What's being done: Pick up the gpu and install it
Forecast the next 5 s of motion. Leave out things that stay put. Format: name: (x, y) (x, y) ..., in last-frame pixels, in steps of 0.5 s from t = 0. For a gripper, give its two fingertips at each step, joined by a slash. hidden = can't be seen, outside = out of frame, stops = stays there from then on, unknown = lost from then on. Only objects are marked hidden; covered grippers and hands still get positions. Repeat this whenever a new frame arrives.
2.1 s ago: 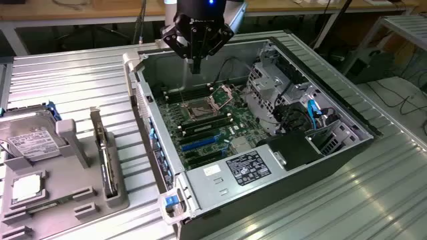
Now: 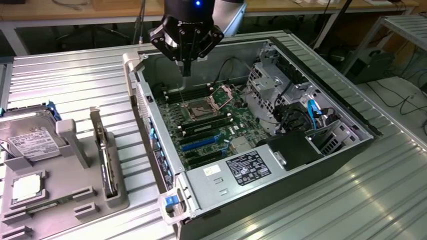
gripper: (185, 74)/(185, 74) (183, 75)/(183, 75) (181, 75)/(181, 76) (180, 76)/(179, 76) (178, 77)/(178, 77) (176, 78)/(176, 78) (174, 79)/(174, 79) (172, 80)/(172, 80) (170, 81)/(169, 81) (168, 82)/(168, 82) (166, 83)/(166, 83)

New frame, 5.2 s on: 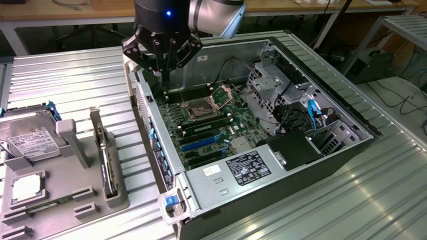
gripper: (165, 84)/(165, 84) (163, 85)/(163, 85) (161, 86)/(161, 86) (159, 87)/(159, 87) (157, 89)/(157, 89) (154, 90)/(154, 90) (152, 92)/(151, 92) (148, 94)/(148, 94) (143, 96)/(143, 96) (137, 99)/(137, 99) (132, 101)/(132, 101)

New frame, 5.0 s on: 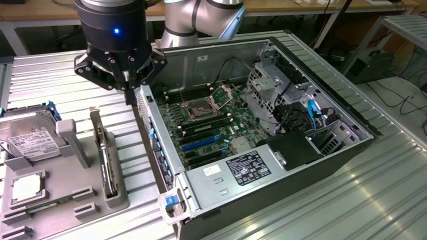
gripper: (132, 101)/(132, 101) (128, 103)/(128, 103) (124, 105)/(123, 105) (120, 107)/(120, 107) (115, 109)/(115, 110) (109, 111)/(109, 111) (103, 113)/(103, 113) (96, 114)/(96, 114) (93, 115)/(93, 115) (90, 116)/(89, 116) (88, 116)/(87, 116)

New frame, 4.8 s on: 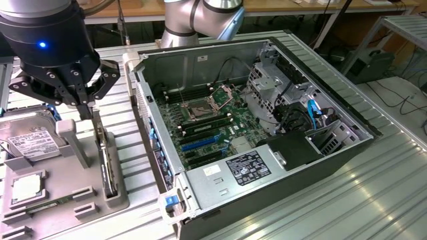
gripper: (88, 116)/(88, 116) (88, 116)/(87, 116) (88, 116)/(87, 116) (88, 116)/(87, 116) (94, 115)/(81, 117) (104, 112)/(69, 118) (108, 111)/(64, 118) (109, 110)/(62, 119) (109, 111)/(63, 120) (109, 113)/(64, 122) (110, 115)/(65, 125)

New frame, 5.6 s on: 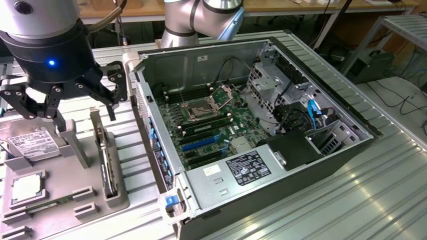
gripper: (111, 118)/(67, 128) (111, 120)/(68, 130) (112, 122)/(69, 132) (113, 124)/(70, 135) (113, 127)/(71, 138) (114, 130)/(73, 141) (115, 134)/(74, 145) (116, 137)/(76, 149) (117, 140)/(77, 152) (118, 143)/(79, 155) (119, 146)/(80, 158)

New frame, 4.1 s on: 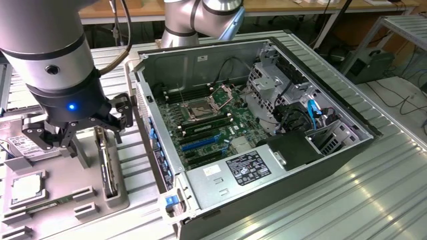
gripper: (117, 141)/(77, 153) (118, 144)/(79, 156) (119, 147)/(80, 159) (120, 149)/(82, 161) (121, 151)/(84, 163) (122, 153)/(85, 165) (122, 155)/(86, 168) stops

